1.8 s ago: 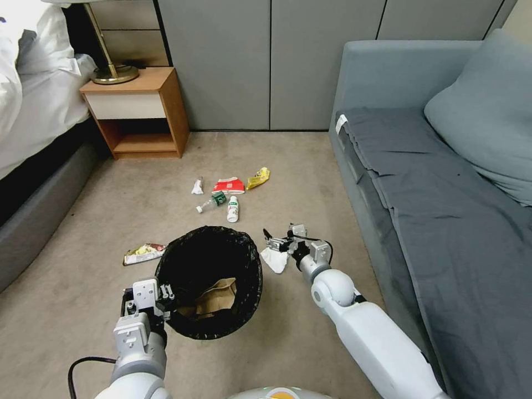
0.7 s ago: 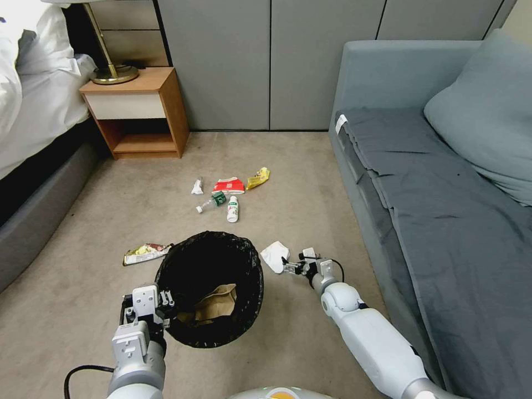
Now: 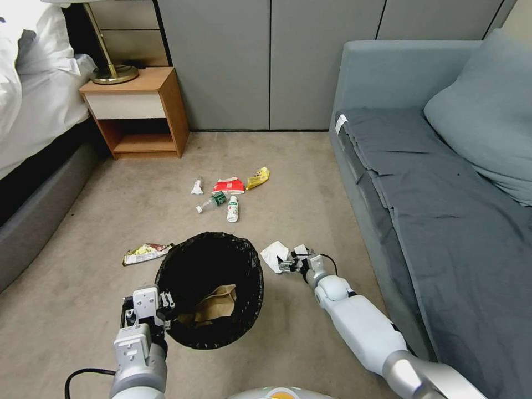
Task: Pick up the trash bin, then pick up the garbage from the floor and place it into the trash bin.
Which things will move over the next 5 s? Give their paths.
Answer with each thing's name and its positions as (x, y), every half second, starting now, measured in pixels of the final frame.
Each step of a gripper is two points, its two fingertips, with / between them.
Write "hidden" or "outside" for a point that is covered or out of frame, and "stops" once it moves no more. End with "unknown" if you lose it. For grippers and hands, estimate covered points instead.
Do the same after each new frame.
trash bin with black liner: (210, 290) (210, 291) (211, 292) (211, 291) (213, 292) (214, 291) (217, 290) (220, 289) (223, 289) (226, 289) (228, 290)
white paper tissue: (275, 257) (275, 257) (275, 257) (279, 255) (283, 253) (277, 229) (269, 199) (253, 220) (236, 253) (221, 283) (217, 296)
robot's left gripper: (159, 279)/(160, 279) (161, 280)/(161, 280) (161, 281)/(162, 281) (161, 280)/(162, 280) (162, 281)/(163, 281) (164, 279)/(165, 279) (168, 276)/(169, 276) (170, 274)/(171, 274) (174, 274)/(174, 273) (177, 275)/(178, 275) (185, 277)/(185, 277)
robot's right gripper: (300, 247)/(278, 257) (295, 248)/(273, 258) (291, 249)/(271, 260) (294, 253)/(283, 259) (288, 256)/(288, 256) (290, 242)/(289, 242) (280, 206)/(280, 206) (258, 233)/(258, 234) (245, 276)/(245, 276) (237, 277)/(230, 285) (239, 264)/(216, 291)

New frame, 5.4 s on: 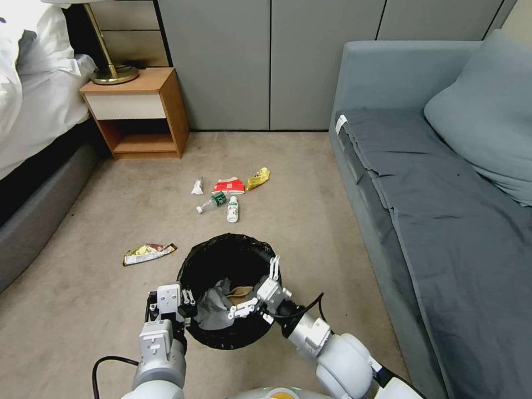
trash bin with black liner: (229, 291) (219, 288) (218, 283) (217, 282) (216, 281) (215, 279) stops
white paper tissue: (214, 306) (205, 303) (204, 299) (203, 298) (202, 297) (201, 295) stops
small white bottle with green label: (233, 209) (233, 209) (233, 209) (233, 209) (233, 209) (233, 209) (233, 209) (232, 215) (232, 225) hidden hidden
yellow snack wrapper: (258, 178) (258, 178) (258, 178) (258, 178) (258, 178) (258, 178) (258, 178) (259, 182) (259, 194) (259, 208) (260, 224)
robot's left gripper: (182, 276)/(183, 276) (173, 274)/(173, 274) (170, 270)/(170, 270) (172, 270)/(172, 270) (169, 268)/(170, 268) (167, 265)/(168, 265) stops
robot's right gripper: (246, 253)/(215, 288) (286, 211)/(240, 236) (294, 229)/(247, 252) (292, 227)/(245, 250) (310, 223)/(266, 241) (352, 196)/(309, 209) (359, 205)/(317, 216) (347, 212)/(306, 224) (345, 213)/(303, 225) (341, 214)/(299, 228) (341, 214)/(299, 228)

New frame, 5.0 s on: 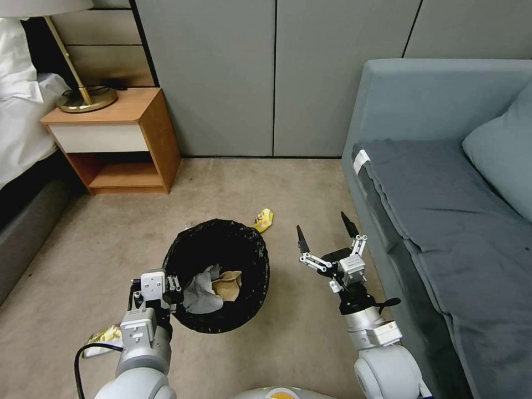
yellow snack wrapper: (260, 224) (261, 243) (261, 243) (269, 244) (302, 250) (335, 256) (355, 259) stops
robot's right gripper: (341, 214)/(299, 228) (338, 213)/(295, 230) (338, 212)/(295, 229) (338, 213)/(295, 231) (338, 211)/(295, 230) (338, 212)/(295, 231) (342, 211)/(299, 227) (335, 224)/(297, 232) (326, 261)/(296, 268) (325, 281)/(297, 286) (321, 288)/(294, 292)

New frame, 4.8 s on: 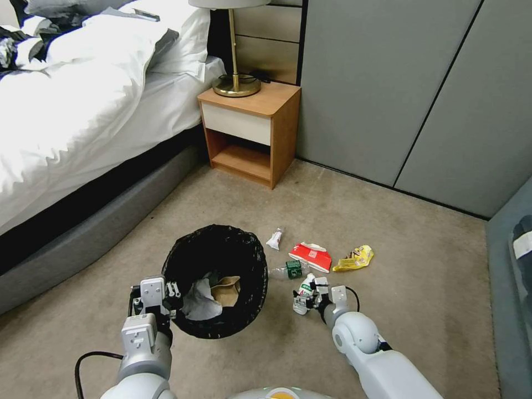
trash bin with black liner: (214, 282) (214, 283) (214, 284) (214, 285) (218, 287) (221, 289) stops
small white bottle with green label: (304, 295) (307, 292) (310, 290) (308, 283) (287, 259) (266, 235) (248, 231) (233, 257) (217, 279) (199, 288) (193, 293)
robot's left gripper: (166, 268)/(167, 268) (166, 272)/(167, 271) (165, 273)/(166, 273) (164, 272)/(165, 272) (167, 273)/(167, 273) (171, 274)/(172, 274) (176, 275)/(177, 275) (178, 274)/(178, 274) (178, 270)/(178, 270) (178, 269)/(179, 269) (179, 275)/(180, 275)
robot's right gripper: (322, 287)/(295, 291) (322, 287)/(295, 292) (322, 292)/(298, 297) (316, 291)/(306, 293) (316, 280)/(309, 282) (291, 216)/(283, 218) (236, 234)/(228, 242) (219, 262)/(213, 269) (229, 264)/(206, 287) (242, 258)/(209, 294) (281, 201)/(235, 234)

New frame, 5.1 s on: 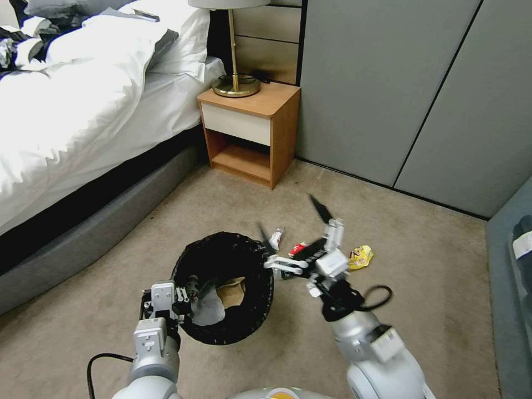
yellow snack wrapper: (355, 259) (355, 259) (355, 262) (358, 279) (362, 296) (369, 324) stops
robot's right gripper: (295, 197)/(247, 227) (358, 229)/(311, 237) (380, 235)/(334, 241) (384, 233)/(337, 238) (385, 230)/(338, 236) (382, 228)/(335, 235) (388, 223)/(341, 229) (403, 248)/(361, 242) (391, 302)/(355, 296) (392, 323)/(358, 316) (392, 330)/(359, 322)

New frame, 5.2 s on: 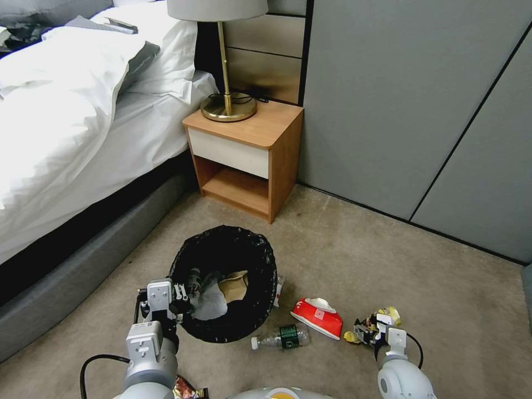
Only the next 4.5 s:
robot's right gripper: (388, 327)/(358, 321) (377, 321)/(364, 318) (372, 319)/(372, 319) (375, 314)/(375, 314) (383, 313)/(383, 313) (406, 320)/(385, 317) (407, 324)/(374, 319) (405, 328)/(372, 324) (398, 326)/(374, 323) (389, 324)/(381, 323)

